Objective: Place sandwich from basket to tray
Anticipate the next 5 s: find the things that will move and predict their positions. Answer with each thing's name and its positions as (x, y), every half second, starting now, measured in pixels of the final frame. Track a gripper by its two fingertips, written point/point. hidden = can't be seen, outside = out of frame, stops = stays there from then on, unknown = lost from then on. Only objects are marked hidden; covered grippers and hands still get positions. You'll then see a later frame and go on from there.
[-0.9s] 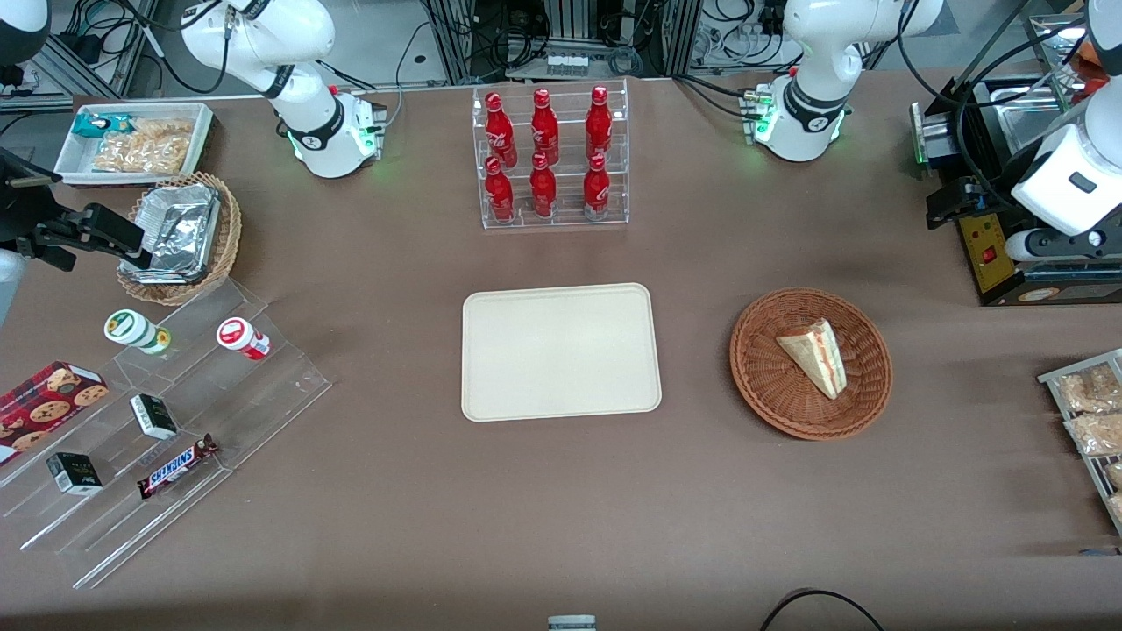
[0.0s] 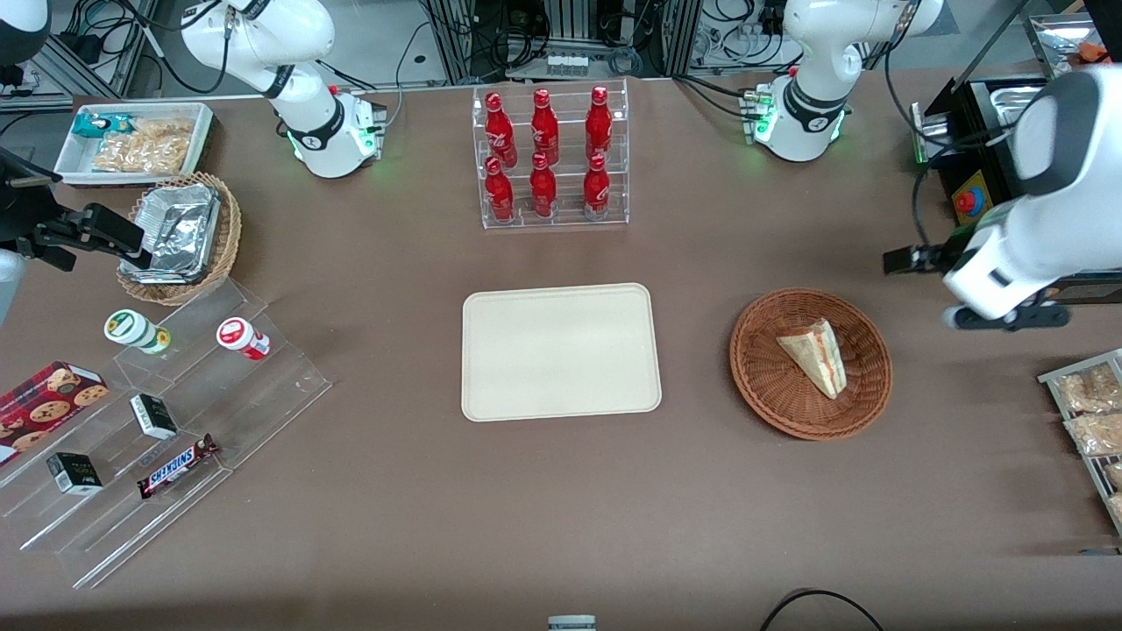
triangular sandwich: (815, 356) (815, 356) (815, 356) (815, 356) (815, 354) (815, 351) (747, 357) (657, 358) (601, 353) (569, 347) (559, 345)
gripper: (888, 269)/(950, 266) (846, 317)/(899, 311) (817, 341)/(857, 318) (808, 354)/(839, 323) (801, 354)/(826, 328) (812, 338)/(824, 328) (755, 338)/(764, 336) (654, 333)/(662, 332) (583, 327)/(590, 326) (560, 326)/(567, 325) (543, 333)/(574, 328)

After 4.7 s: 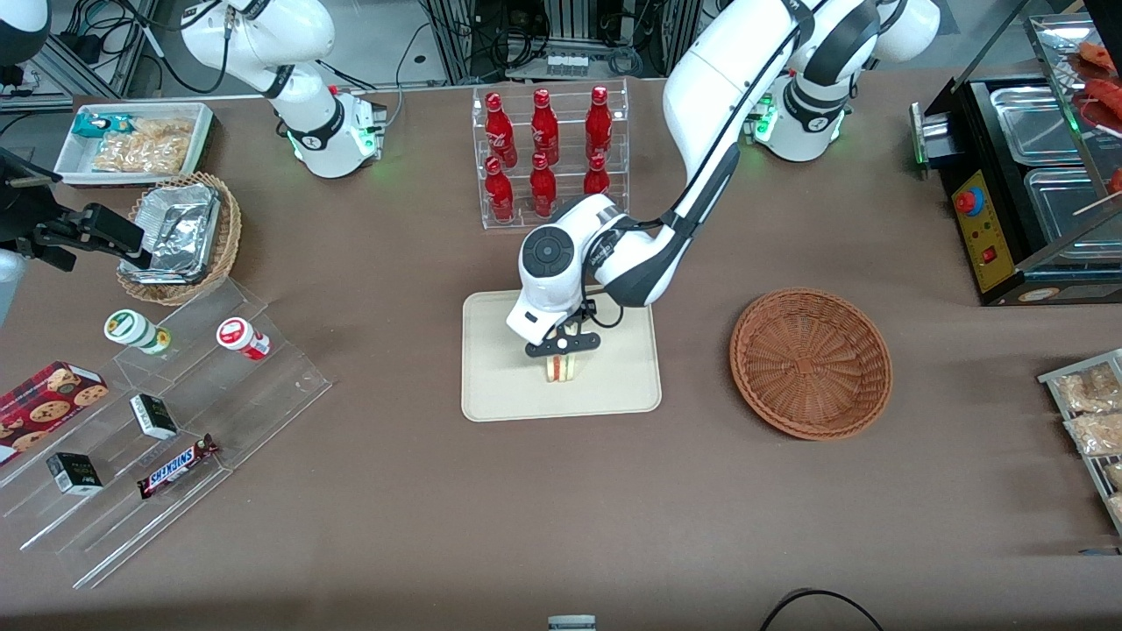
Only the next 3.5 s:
gripper: (555, 328)/(567, 326) (544, 331)/(590, 322) (601, 335)/(651, 317) (674, 350)/(725, 330) (749, 350)/(802, 328) (824, 294)/(885, 281) (883, 256)/(949, 255) unknown

